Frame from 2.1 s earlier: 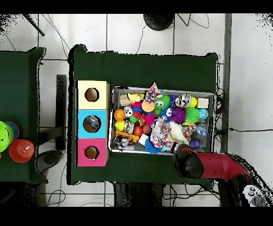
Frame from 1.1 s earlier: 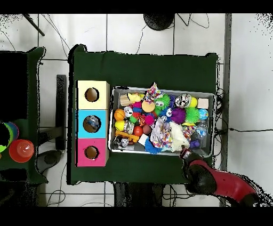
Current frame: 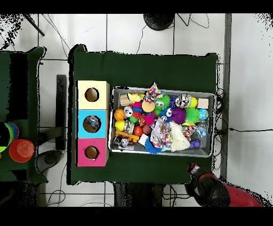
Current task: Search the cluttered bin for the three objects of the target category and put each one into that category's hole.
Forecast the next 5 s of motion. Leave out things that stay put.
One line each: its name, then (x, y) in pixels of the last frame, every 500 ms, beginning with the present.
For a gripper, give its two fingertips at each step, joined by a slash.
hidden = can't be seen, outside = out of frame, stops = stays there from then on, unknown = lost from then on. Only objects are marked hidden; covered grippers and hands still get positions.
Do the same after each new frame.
gripper: (192, 162)/(198, 167) (180, 169)/(186, 173) (179, 167)/(185, 170) (187, 165)/(194, 169) (193, 163)/(199, 168) (196, 158)/(202, 163) (197, 159)/(203, 163) (199, 160)/(205, 165) (207, 154)/(214, 161) (216, 134)/(223, 140) (204, 121)/(210, 126)

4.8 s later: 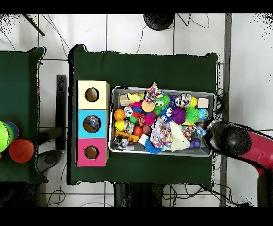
gripper: (210, 123)/(217, 129) (191, 121)/(198, 126) (184, 122)/(191, 127) (186, 125)/(192, 130) (194, 126)/(200, 130) (201, 126)/(207, 131) (202, 132)/(209, 137) (198, 133)/(204, 138) (193, 135)/(199, 140) (193, 135)/(199, 140) (195, 133)/(201, 138)

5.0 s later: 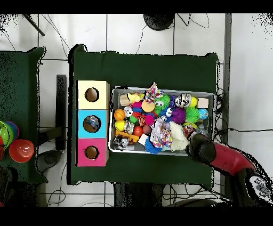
gripper: (195, 133)/(201, 138) (202, 129)/(208, 135) (204, 127)/(210, 132) (196, 131)/(202, 137) (193, 136)/(198, 142) (191, 142)/(194, 149) (189, 141)/(192, 149) (184, 140)/(186, 148) (183, 141)/(185, 149) (202, 135)/(204, 143) (208, 136)/(210, 144)

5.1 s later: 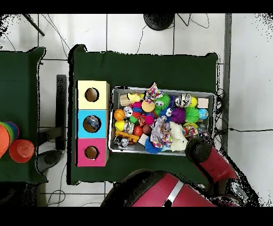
clear crushed plastic bottle: (200, 133) (200, 133) (200, 133) (200, 133) (200, 135) (198, 137) (197, 137) (197, 137) (196, 137) (193, 138) hidden
gripper: (208, 137)/(210, 144) (206, 140)/(208, 147) (206, 139)/(208, 147) (206, 139)/(208, 147) (206, 139)/(207, 146) (202, 136)/(203, 143) (202, 135)/(202, 143) (202, 135)/(202, 143) (202, 135)/(202, 143) (198, 137)/(198, 144) (190, 140)/(191, 148)

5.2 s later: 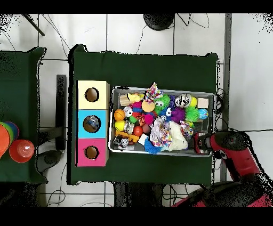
cream crumpled paper: (178, 137) (178, 137) (178, 137) (178, 137) (173, 136) (166, 135) (166, 135) (169, 135) stops
small confetti-patterned paper: (186, 129) (186, 129) (186, 129) (186, 129) (180, 125) (173, 119) (175, 123) (179, 127) (181, 128) (182, 128) (183, 129)
large confetti-patterned paper: (160, 133) (160, 133) (160, 133) (160, 133) (158, 130) (152, 129) stops
gripper: (189, 140)/(190, 147) (188, 139)/(189, 146) (188, 139)/(188, 140) (187, 140)/(187, 140) (182, 138)/(182, 138) (171, 137)/(171, 137) (177, 141)/(177, 141) (183, 146)/(183, 146) (185, 145)/(185, 145) (190, 140)/(190, 140) (187, 139)/(190, 147)

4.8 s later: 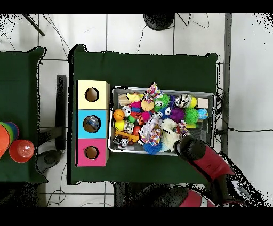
cream crumpled paper: (170, 136) (171, 136) (170, 136) (169, 136) (170, 136) (169, 136) (168, 135) (167, 135) (165, 135) (163, 134) (160, 133)
small confetti-patterned paper: (183, 129) (183, 130) (182, 129) (181, 128) (181, 128) (180, 128) (180, 129) (182, 129) (184, 131) (186, 134) (186, 134)
clear crushed plastic bottle: hidden hidden hidden hidden hidden hidden hidden (175, 140) (174, 141) (170, 141) (168, 141)
gripper: (188, 141)/(188, 142) (184, 143)/(187, 150) (180, 142)/(182, 149) (178, 143)/(180, 151) (176, 145)/(178, 152) (176, 140)/(177, 148) (171, 141)/(172, 148) (169, 141)/(170, 148) (168, 144)/(169, 150) (165, 143)/(167, 150) (163, 143)/(166, 150)

